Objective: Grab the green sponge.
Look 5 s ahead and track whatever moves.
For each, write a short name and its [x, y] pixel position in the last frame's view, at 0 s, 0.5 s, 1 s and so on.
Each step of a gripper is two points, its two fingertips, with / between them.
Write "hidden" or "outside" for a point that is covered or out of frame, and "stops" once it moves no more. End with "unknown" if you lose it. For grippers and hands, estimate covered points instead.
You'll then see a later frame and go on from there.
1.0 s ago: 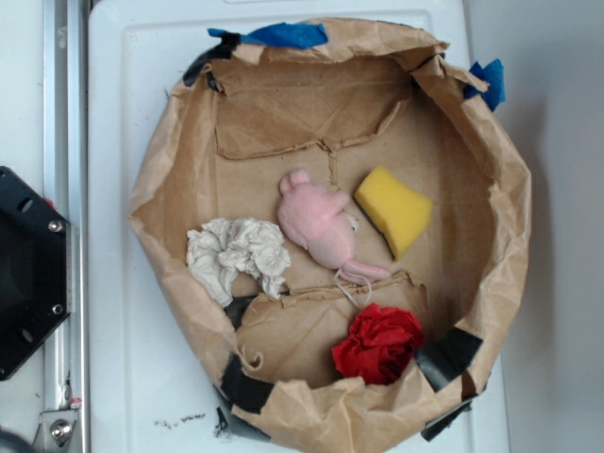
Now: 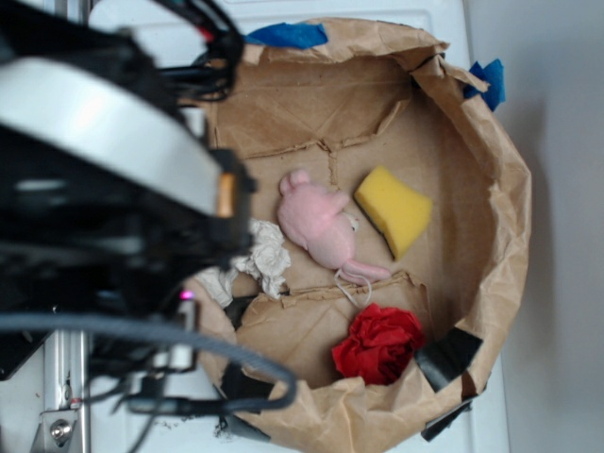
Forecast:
yellow and green sponge: [394, 210] [394, 210] [394, 210] [394, 210] [394, 210] [394, 210] [394, 210] [393, 210] [391, 213] [384, 216] [388, 209]
pink plush bunny: [321, 225] [321, 225] [321, 225] [321, 225] [321, 225] [321, 225] [321, 225] [320, 225] [316, 226] [300, 227] [292, 227]
black robot gripper: [179, 255]/[179, 165] [278, 251]/[285, 165] [330, 231]/[351, 151] [340, 231]/[364, 151] [368, 225]/[393, 149] [389, 214]/[416, 143] [391, 204]/[421, 134] [390, 209]/[420, 141] [376, 217]/[408, 155] [358, 225]/[395, 164] [349, 232]/[390, 173]

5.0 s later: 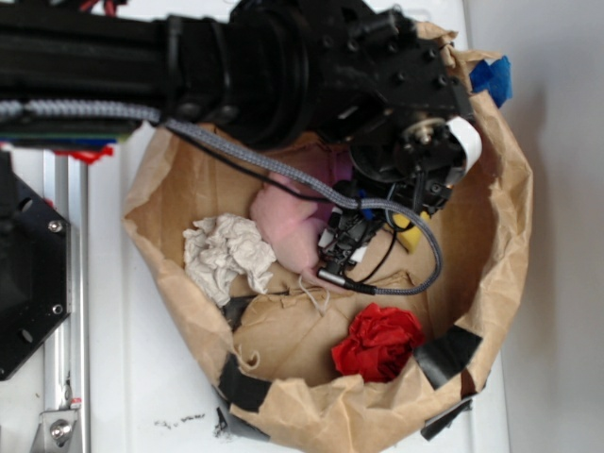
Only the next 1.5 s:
black robot gripper: [349, 232]/[390, 173] [353, 230]/[389, 177] [357, 227]/[387, 182] [362, 224]/[386, 186]

